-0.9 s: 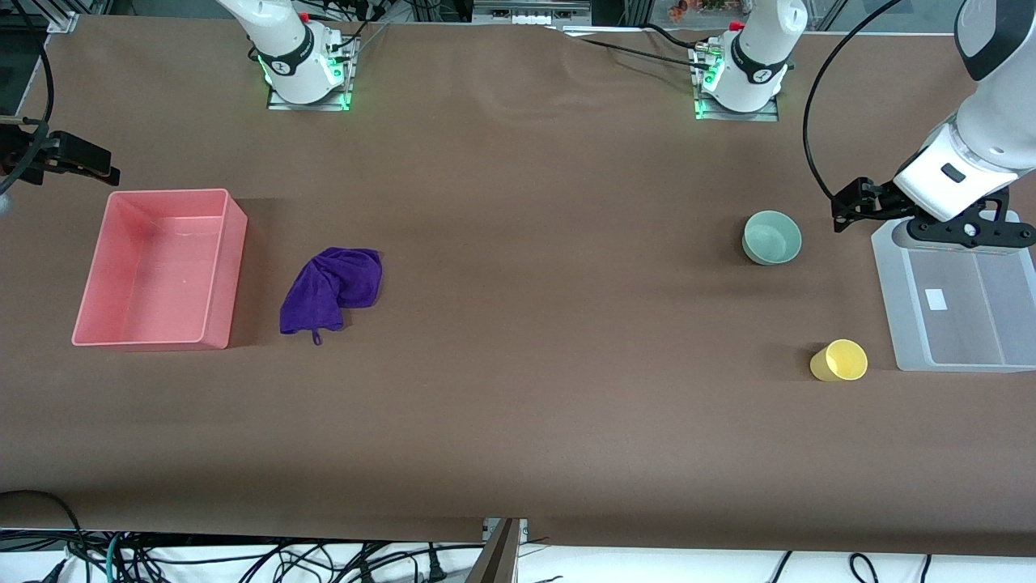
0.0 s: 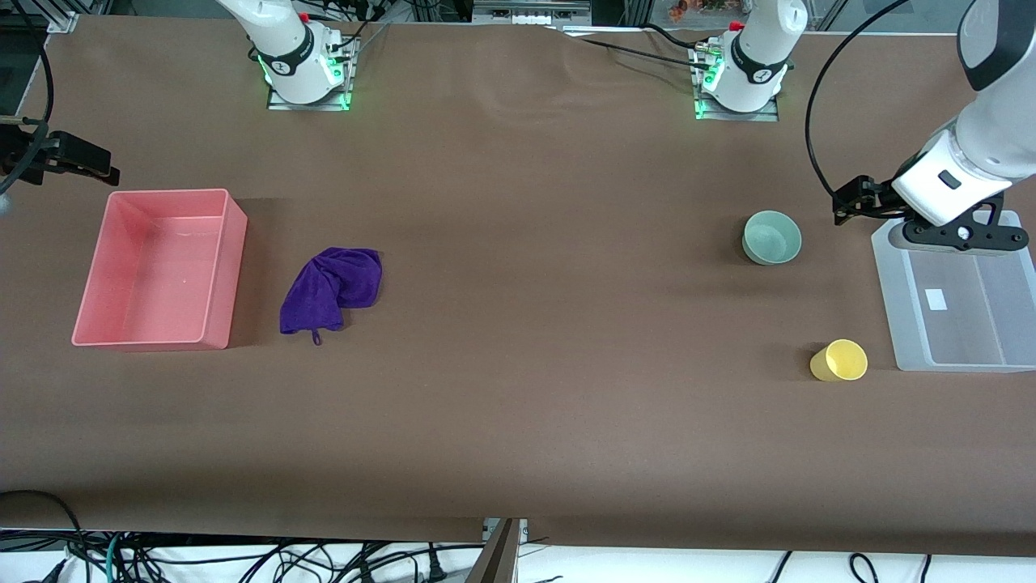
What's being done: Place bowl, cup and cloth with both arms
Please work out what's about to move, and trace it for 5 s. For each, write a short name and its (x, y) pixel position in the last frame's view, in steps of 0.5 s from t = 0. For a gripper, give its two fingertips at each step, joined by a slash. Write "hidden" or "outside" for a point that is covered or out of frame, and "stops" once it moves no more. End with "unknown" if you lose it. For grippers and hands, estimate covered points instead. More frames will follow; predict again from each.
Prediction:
green bowl: (772, 238) (772, 238) (772, 238) (770, 237) (770, 240) (847, 238) (943, 248) (964, 276) (960, 294) (959, 300) (958, 303)
purple cloth: (332, 290) (332, 290) (332, 290) (332, 290) (332, 290) (332, 290) (330, 293) (286, 284) (239, 270) (201, 257) (180, 252)
robot's left gripper: (839, 219)/(902, 224) (821, 221)/(874, 232) (791, 230)/(833, 243) (779, 244)/(800, 253) (789, 254)/(790, 255) (860, 254)/(862, 254) (986, 263)/(988, 264) (991, 298)/(993, 299) (986, 304)/(998, 310) (968, 279)/(1010, 304) (857, 314)/(900, 333)
robot's right gripper: (44, 178)/(113, 178) (47, 180)/(116, 180) (116, 229)/(175, 228) (238, 283)/(286, 282) (296, 267)/(338, 266) (313, 268)/(344, 267) (326, 277)/(329, 277) (300, 275)/(304, 275) (164, 249)/(168, 248) (134, 234)/(138, 233) (122, 244)/(149, 238)

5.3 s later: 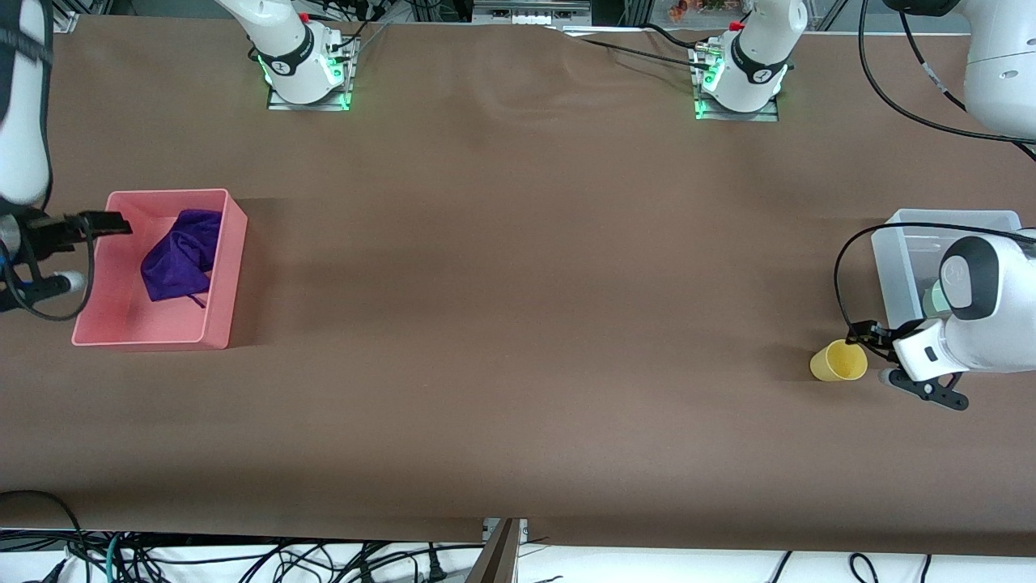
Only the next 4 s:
yellow cup: (839, 361) (839, 360) (849, 351) (919, 312) (985, 276) (969, 290) (968, 293) hidden (968, 293)
robot's left gripper: (849, 339)/(888, 355) (848, 360)/(866, 367) (869, 355)/(871, 356) (985, 282)/(986, 282) (1007, 280)/(1009, 281) (991, 284)/(1007, 291) (971, 283)/(1019, 304) (870, 276)/(926, 289) (843, 241)/(905, 250)
robot's right gripper: (72, 244)/(126, 227) outside/(65, 177) (14, 178)/(90, 163) (33, 164)/(104, 151) stops

